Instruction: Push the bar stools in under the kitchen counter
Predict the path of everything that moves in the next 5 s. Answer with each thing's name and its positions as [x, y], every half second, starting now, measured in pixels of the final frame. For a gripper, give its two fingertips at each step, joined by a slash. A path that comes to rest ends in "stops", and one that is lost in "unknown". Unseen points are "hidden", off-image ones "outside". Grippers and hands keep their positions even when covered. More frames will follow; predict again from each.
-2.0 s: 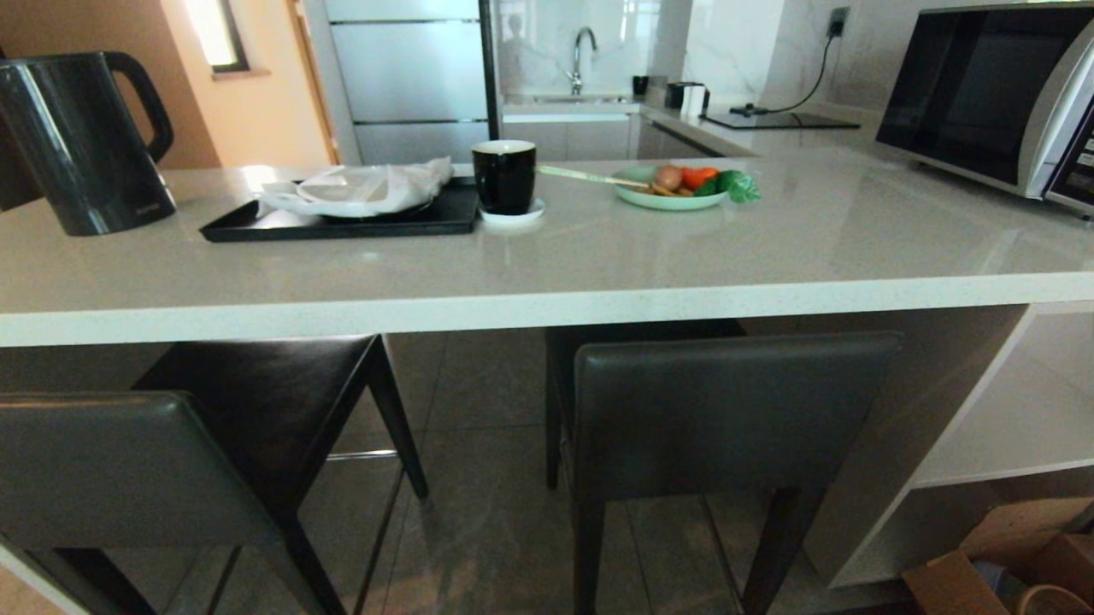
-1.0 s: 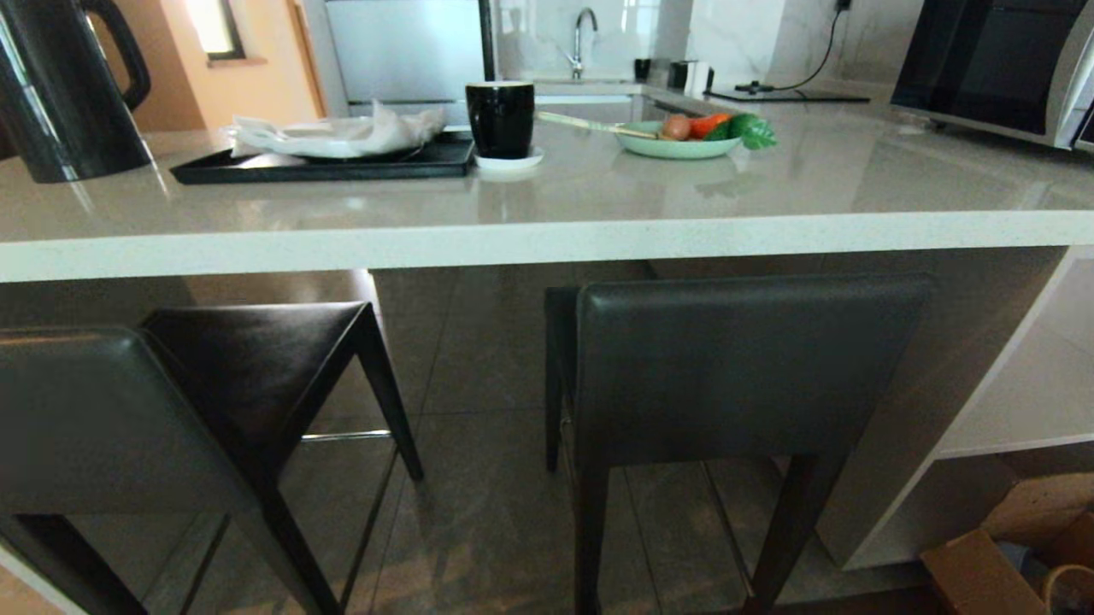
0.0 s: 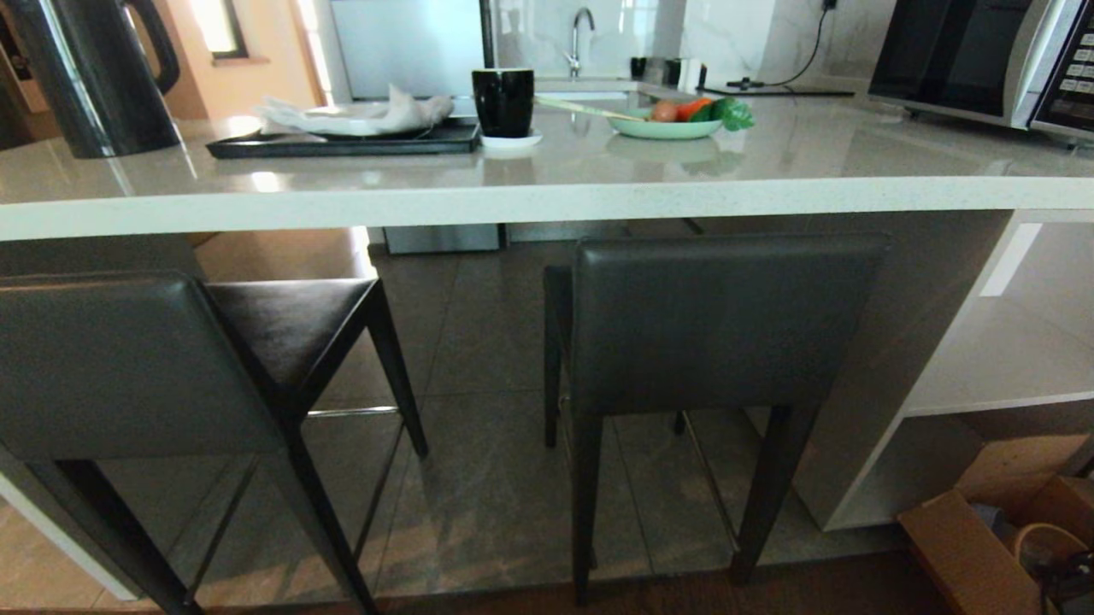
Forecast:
dark leather bar stool: [191, 407] [194, 407] [231, 407] [273, 409] [334, 412] [406, 414] [489, 415] [517, 431] [521, 449] [520, 462] [520, 465]

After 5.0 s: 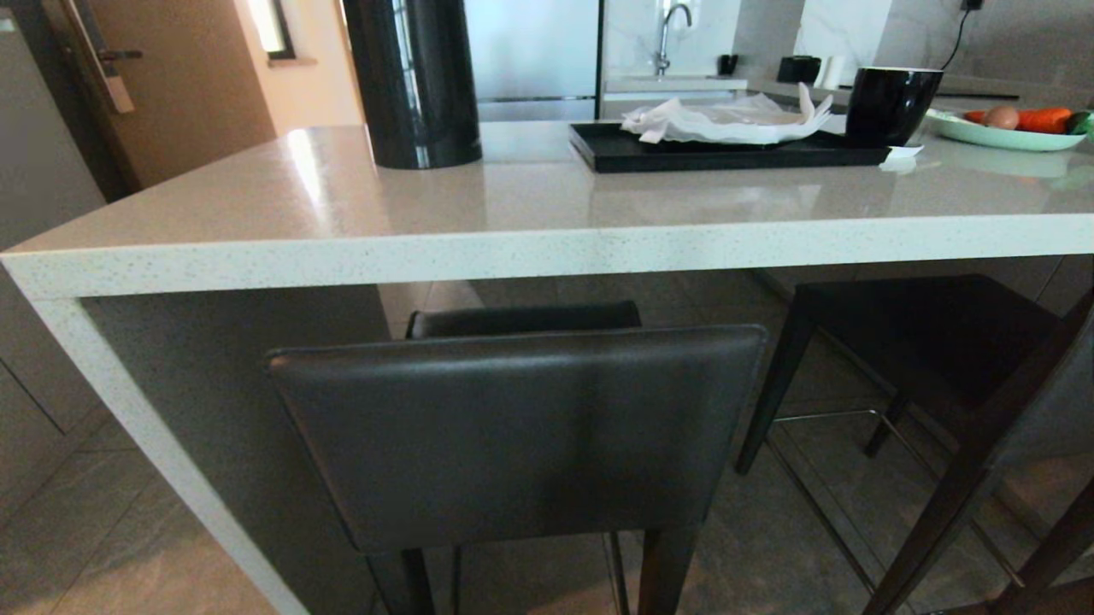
robot's left gripper: outside [173, 526]/[177, 527] [237, 448]/[249, 450] [203, 448]/[258, 453] [147, 461]/[162, 499] [253, 441]/[246, 505] [290, 416]/[288, 474] [329, 399]/[317, 465] [362, 394]/[345, 473] [363, 397]/[346, 478] [368, 401]/[353, 481]
robot's right gripper: outside [1032, 483]/[1034, 482] [919, 453]/[927, 449] [888, 453]/[934, 426] [874, 540]/[880, 462] [798, 486]/[802, 408] [737, 450]/[737, 376] [690, 451]/[689, 375] [669, 461]/[667, 380] stops

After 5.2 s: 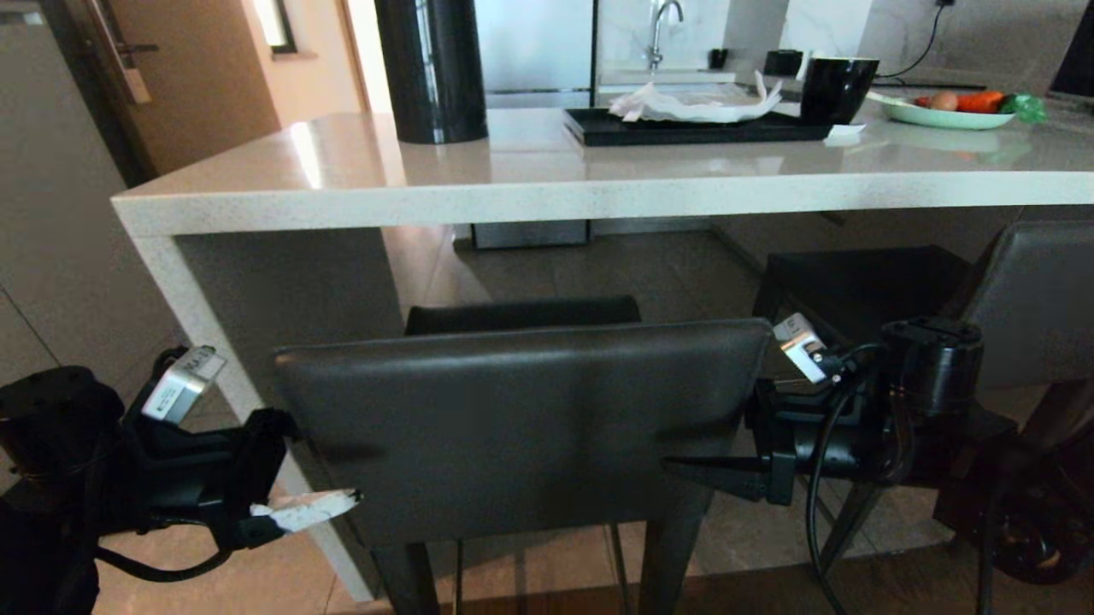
robot's left gripper: [369, 401]/[354, 481] [371, 400]/[355, 484] [368, 402]/[351, 489] [367, 403]/[350, 491] [376, 384]/[385, 454] [327, 384]/[338, 444] [215, 410]/[243, 453] [163, 319]/[246, 313] [88, 354]/[209, 329] outside/[33, 443] outside
robot's right gripper: [662, 455]/[667, 377] [663, 456]/[667, 377] [663, 456]/[668, 375] [665, 458]/[669, 376] [666, 461]/[670, 379] [713, 434]/[721, 365] [827, 395]/[848, 352] [906, 235]/[999, 242] [954, 262]/[1072, 276] outside outside

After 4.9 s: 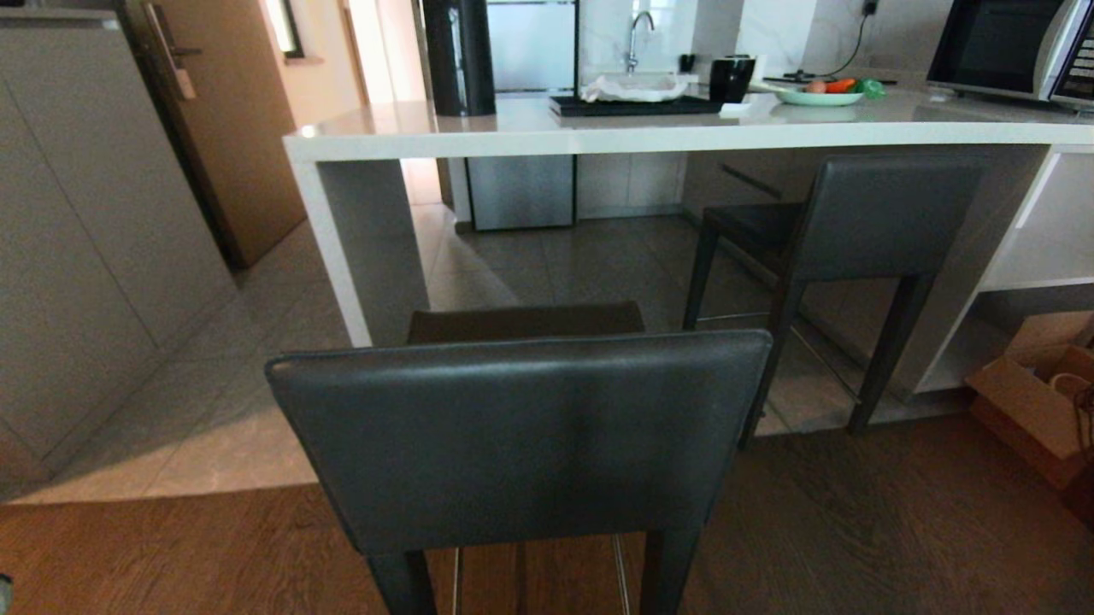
dark leather bar stool: [521, 468] [521, 468] [521, 468] [521, 468] [521, 468] [521, 468] [521, 468] [521, 468] [513, 467] [500, 467] [412, 466]

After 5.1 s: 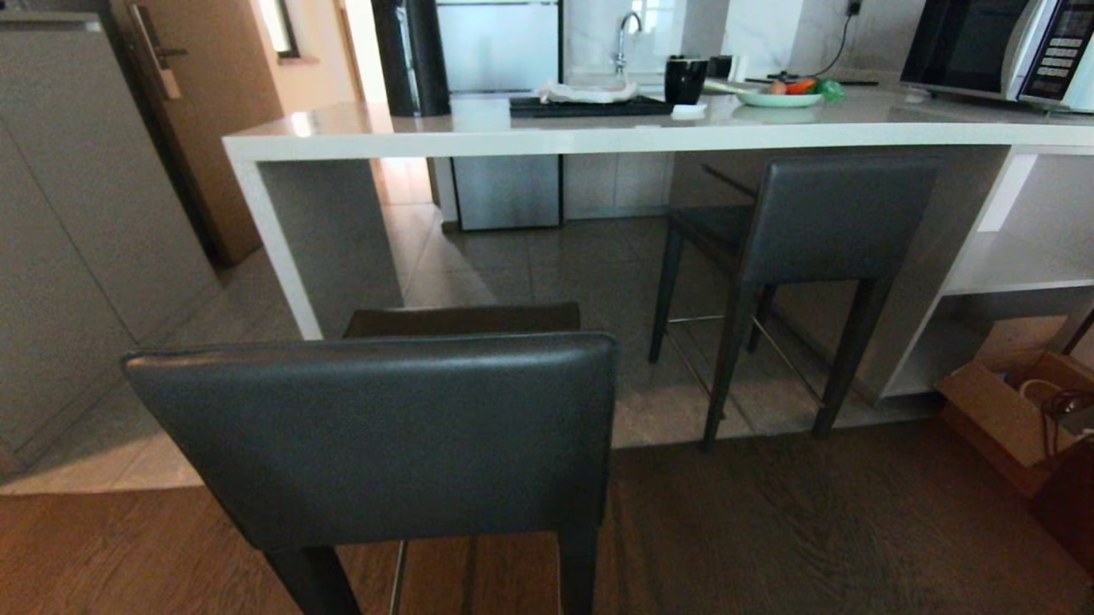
dark leather bar stool: [398, 466] [313, 465] [248, 462] [213, 457] [183, 453] [152, 448] [138, 453] [124, 474] [107, 504] [90, 536] [64, 576]

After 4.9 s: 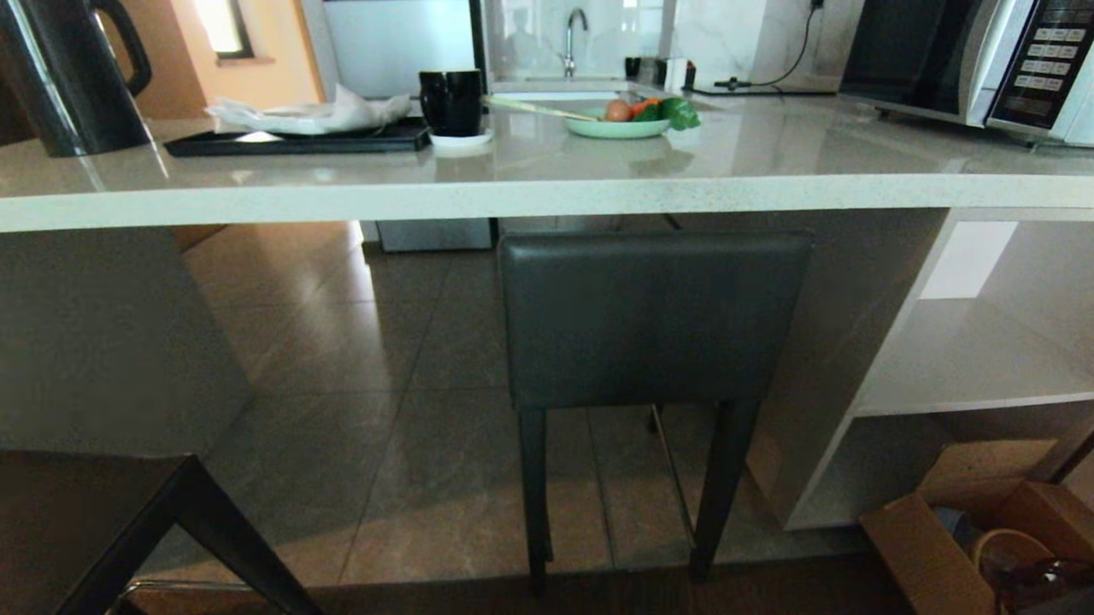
dark leather bar stool: [68, 567] [50, 599] [38, 608] [17, 608] hidden hidden hidden hidden hidden hidden hidden
robot's left gripper: outside outside outside outside outside outside outside outside [161, 459]/[191, 567] [239, 475]/[275, 555] [293, 400]/[340, 455]
robot's right gripper: outside outside outside outside outside outside outside outside [963, 552]/[976, 435] [881, 543]/[875, 440] [799, 464]/[808, 388]

